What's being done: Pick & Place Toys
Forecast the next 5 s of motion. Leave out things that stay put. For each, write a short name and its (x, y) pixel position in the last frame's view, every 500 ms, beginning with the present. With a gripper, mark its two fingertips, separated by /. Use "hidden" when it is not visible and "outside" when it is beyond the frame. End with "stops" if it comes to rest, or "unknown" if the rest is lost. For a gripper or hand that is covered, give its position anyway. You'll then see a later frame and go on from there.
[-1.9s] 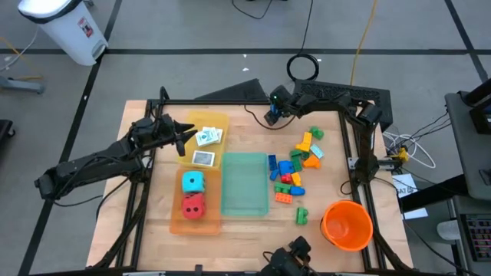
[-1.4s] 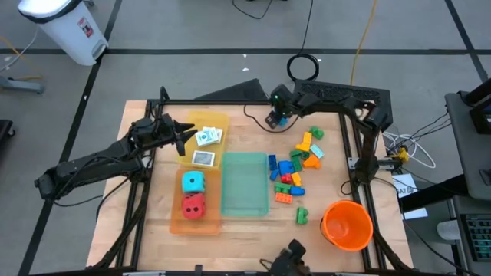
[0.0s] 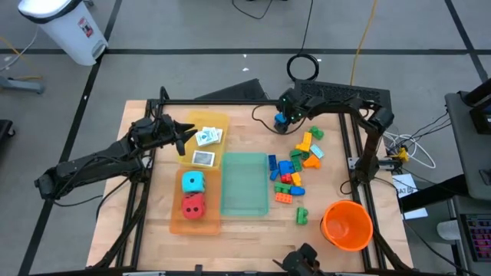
blue wedge block: (280, 119) (279, 120) (274, 123) (257, 160) (252, 172) (253, 166) stops
green toy block: (316, 133) (316, 133) (316, 133) hidden (316, 133) (316, 133) hidden hidden hidden (301, 123) (288, 136)
robot's right gripper: (278, 126)/(287, 116) (280, 124)/(286, 118) (272, 127)/(277, 119) (257, 174)/(255, 163) (249, 174)/(249, 159) (268, 158)/(270, 143) (305, 130)/(311, 121) (315, 132)/(323, 125) (317, 136)/(320, 132) (311, 124)/(313, 121) (287, 139)/(288, 136)

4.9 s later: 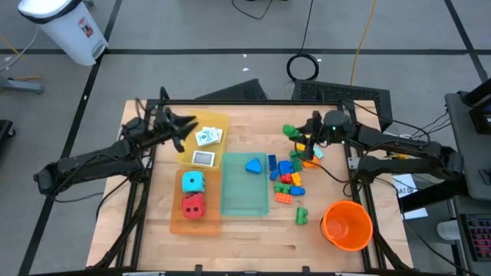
green toy block: (291, 131) (278, 156) (274, 161) (273, 161) (271, 160) (271, 160) (270, 160) (270, 159) (268, 159) (266, 160) (255, 169)
robot's left gripper: (197, 117)/(199, 122) (223, 134)/(223, 141) (255, 148)/(253, 162) (265, 147)/(267, 165) (266, 150)/(267, 165) (266, 154)/(267, 170) (266, 148)/(268, 164) (268, 149)/(269, 164) (268, 150)/(269, 164) (268, 153)/(269, 161) (263, 157)/(264, 165)
robot's right gripper: (290, 136)/(291, 132) (278, 160)/(278, 156) (273, 165)/(273, 161) (271, 165)/(271, 160) (267, 163)/(267, 159) stops

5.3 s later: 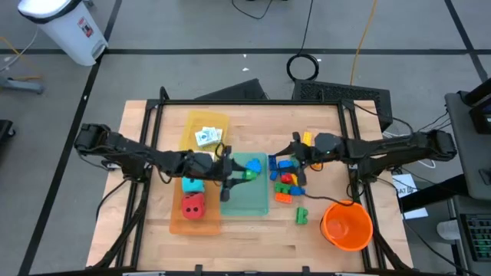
green toy block: (249, 175) (232, 178) (244, 181) stops
red toy block: (286, 178) (286, 178) (286, 178) (286, 178) (285, 178) (285, 178) (276, 168) (267, 172) (264, 173) (264, 172) (252, 170)
robot's left gripper: (251, 171)/(251, 178) (234, 177)/(235, 182) (237, 169)/(239, 182) (238, 167)/(240, 182) (239, 166)/(241, 181) (239, 166)/(241, 181) (245, 161)/(247, 178) (260, 161)/(262, 179) (266, 162)/(267, 180) (266, 169)/(267, 177) (260, 167)/(260, 174)
robot's right gripper: (276, 167)/(275, 155) (292, 155)/(295, 144) (292, 176)/(291, 165) (291, 180)/(290, 169) (286, 182)/(285, 173) (286, 179)/(285, 175) (278, 168)/(278, 163) (269, 174)/(269, 169) stops

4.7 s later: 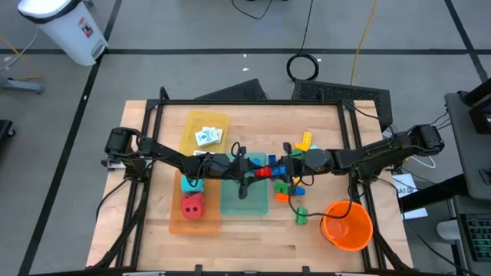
red toy block: (264, 172) (244, 169) (237, 166) (236, 167) (236, 167) (236, 167) (236, 167) (236, 167) (236, 167) (236, 168) hidden
blue rectangular block: (286, 167) (286, 167) (286, 167) (286, 167) (286, 167) (286, 167) (286, 167) (286, 164) (284, 163) (279, 163) (273, 165)
robot's left gripper: (266, 169)/(267, 176) (246, 166)/(247, 172) (236, 164)/(238, 169) (235, 161)/(241, 174) (237, 159)/(244, 175) (238, 159)/(245, 175) (238, 159)/(245, 175) (238, 159)/(245, 175) (240, 158)/(247, 174) (252, 153)/(258, 170) (259, 158)/(263, 177)
robot's right gripper: (266, 175)/(266, 170) (273, 176)/(272, 165) (275, 176)/(274, 165) (276, 173)/(276, 162) (283, 170)/(284, 158) (283, 173)/(282, 157) (284, 173)/(283, 159) (282, 166)/(283, 162) (281, 162)/(282, 157) (278, 163)/(278, 158) (268, 171)/(267, 166)

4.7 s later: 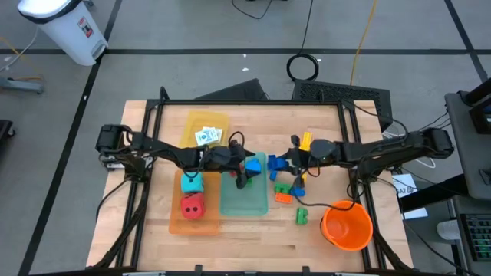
blue rectangular block: (277, 163) (270, 166) (262, 169) (252, 175) (244, 181) (240, 187) (237, 191) stops
robot's left gripper: (256, 155)/(261, 172) (260, 160)/(263, 179) (260, 160)/(262, 175) (258, 165)/(259, 171) (235, 190)/(234, 197) (234, 179)/(234, 195) (247, 170)/(249, 189) stops
robot's right gripper: (274, 167)/(274, 161) (263, 172)/(262, 167) (259, 173)/(258, 168) (264, 171)/(264, 163) (276, 168)/(276, 159) (282, 159)/(284, 148) (300, 135)/(307, 128) (305, 137)/(312, 131) (298, 139)/(304, 135) stops

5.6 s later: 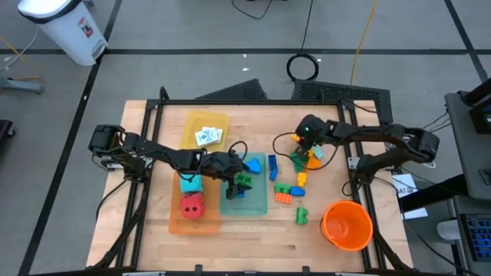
yellow toy block: (298, 140) (292, 141) (282, 153) (273, 157) (268, 158) (266, 156) (266, 155) (260, 162) (247, 183) (234, 204) (233, 204)
robot's left gripper: (250, 169)/(252, 187) (256, 166)/(258, 185) (258, 154)/(264, 170) (256, 145)/(266, 156) (259, 147)/(268, 159) (262, 151)/(267, 159) (263, 153)/(265, 158) (263, 154)/(265, 157) (255, 167)/(255, 171) (233, 202)/(232, 206) (233, 198)/(231, 208)
robot's right gripper: (298, 140)/(300, 137) (292, 144)/(294, 140) (282, 157)/(282, 152) (272, 159)/(272, 154) (268, 159)/(269, 154) (267, 157)/(268, 152) (267, 157)/(268, 152) (267, 159)/(268, 151) (278, 154)/(281, 144) stops

